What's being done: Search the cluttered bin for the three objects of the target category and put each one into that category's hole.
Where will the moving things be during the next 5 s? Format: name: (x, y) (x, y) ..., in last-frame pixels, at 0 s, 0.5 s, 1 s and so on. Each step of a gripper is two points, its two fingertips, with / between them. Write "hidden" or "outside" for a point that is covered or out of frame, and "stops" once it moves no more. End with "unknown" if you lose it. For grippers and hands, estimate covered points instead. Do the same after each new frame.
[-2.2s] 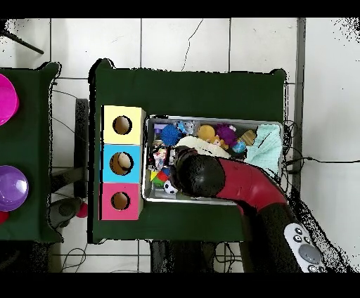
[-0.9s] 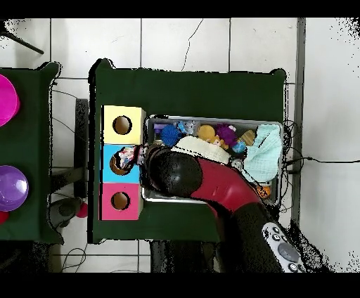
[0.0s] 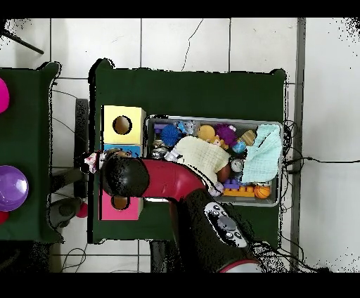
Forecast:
crumpled multicolored wrapper: (98, 160) (99, 157) (107, 154) (112, 151) (110, 146) (112, 140) (120, 133) (136, 122) (142, 118) (141, 119) (137, 123)
pink plastic bowl: (0, 96) (0, 100) (0, 101) (0, 102) (0, 107) (0, 104) (2, 102) stops
gripper: (114, 153)/(114, 153) (110, 151)/(110, 151) (117, 149)/(117, 149) (122, 146)/(122, 146) (121, 141)/(121, 141) (115, 135)/(115, 135) (120, 126)/(120, 126) (135, 115)/(135, 115) (144, 110)/(144, 110) (142, 111)/(142, 111) (135, 114)/(135, 114)

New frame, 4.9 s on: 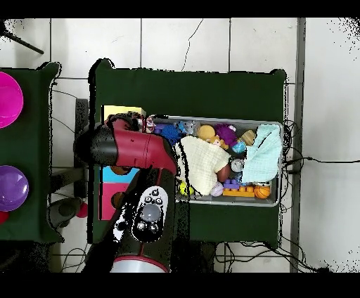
crumpled multicolored wrapper: (137, 123) (136, 123) (133, 124) (129, 125) (125, 125) (121, 124) stops
gripper: (135, 114)/(135, 114) (134, 114)/(134, 114) (134, 118)/(134, 118) (130, 121)/(130, 121) (128, 121)/(128, 121) (122, 117)/(122, 117) stops

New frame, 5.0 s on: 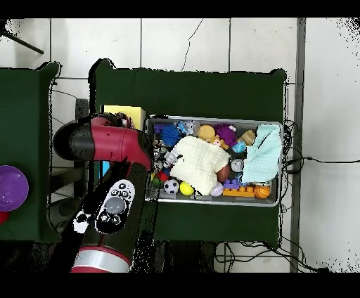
gripper: (122, 115)/(122, 115) (123, 116)/(123, 116) (125, 116)/(125, 116) (126, 117)/(126, 117) (126, 117)/(126, 117) (126, 117)/(126, 117) (130, 126)/(130, 126) (131, 127)/(131, 127) (130, 127)/(130, 127) (124, 123)/(132, 123) (125, 123)/(133, 123)

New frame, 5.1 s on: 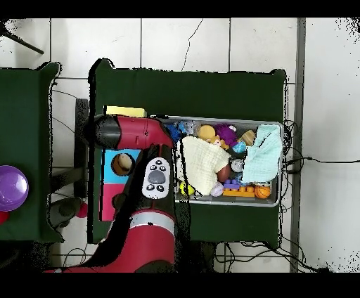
gripper: (124, 123)/(133, 123) (122, 126)/(131, 127) (125, 129)/(126, 129) (125, 130)/(125, 130) (120, 132)/(132, 132) (127, 134)/(127, 134) (129, 132)/(129, 132) (129, 122)/(129, 122) (129, 120)/(129, 120) (124, 118)/(130, 119) (122, 118)/(130, 119)

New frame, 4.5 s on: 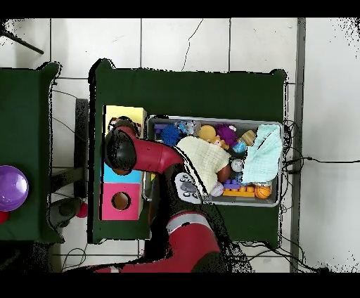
gripper: (123, 117)/(130, 119) (122, 119)/(130, 120) (125, 123)/(125, 123) (124, 125)/(124, 125) (124, 127)/(124, 127) (124, 127)/(124, 127) (124, 130)/(124, 130) (120, 137)/(120, 137) (130, 143)/(134, 143) (157, 141)/(168, 139) (192, 134)/(203, 131)

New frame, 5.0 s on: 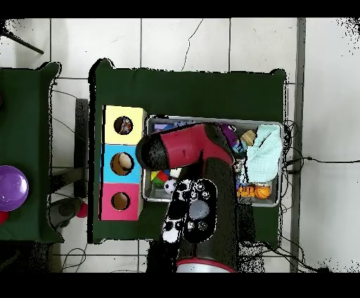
gripper: (173, 137)/(184, 134) (216, 133)/(227, 131) (251, 136)/(264, 133) (264, 136)/(277, 134) (253, 137)/(265, 135) (243, 142)/(254, 140) (246, 151)/(257, 149) (267, 157)/(279, 155) (279, 163)/(290, 161) (266, 163)/(278, 163) (251, 156)/(261, 157)

